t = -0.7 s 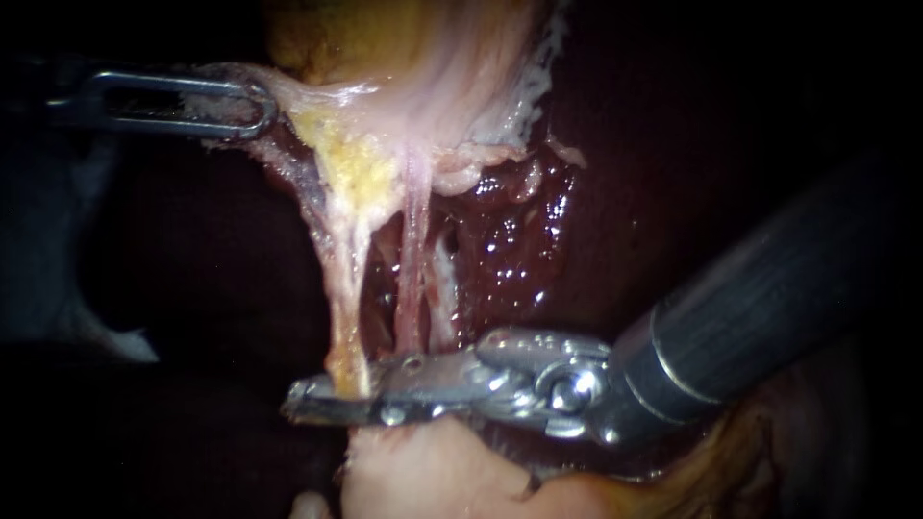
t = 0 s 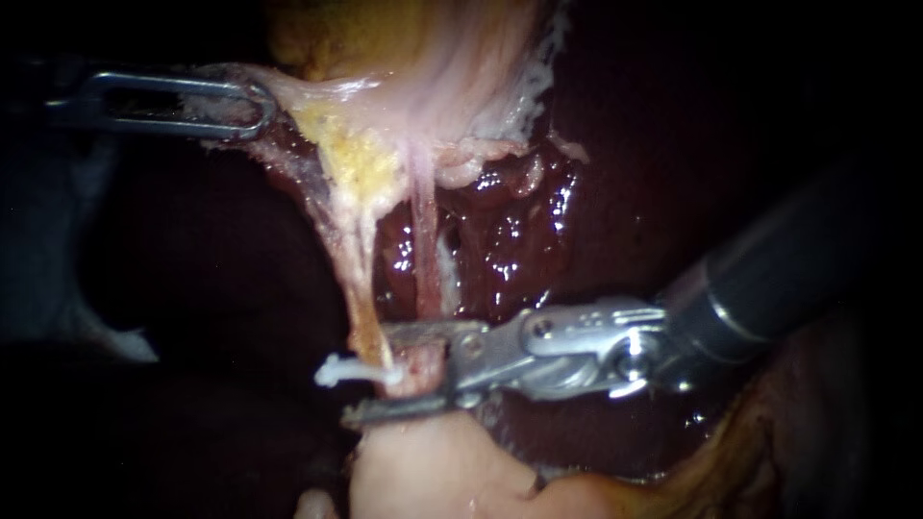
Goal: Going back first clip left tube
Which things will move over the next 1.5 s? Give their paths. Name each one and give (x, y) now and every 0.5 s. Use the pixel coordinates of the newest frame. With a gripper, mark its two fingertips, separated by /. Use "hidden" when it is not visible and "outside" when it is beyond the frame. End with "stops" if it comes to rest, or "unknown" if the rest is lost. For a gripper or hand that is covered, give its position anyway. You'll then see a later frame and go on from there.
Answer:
white surgical clip: (358, 371) (359, 368) (371, 370) (378, 372)
gallbladder with attached tubes: (402, 105) (404, 105) (416, 117) (423, 124)
left gripper: (275, 112)/(270, 104) (275, 112)/(270, 104) (304, 135)/(299, 125) (322, 148)/(316, 138)
right gripper: (374, 333)/(348, 417) (518, 284)/(513, 382) (557, 261)/(554, 360) (581, 248)/(578, 346)

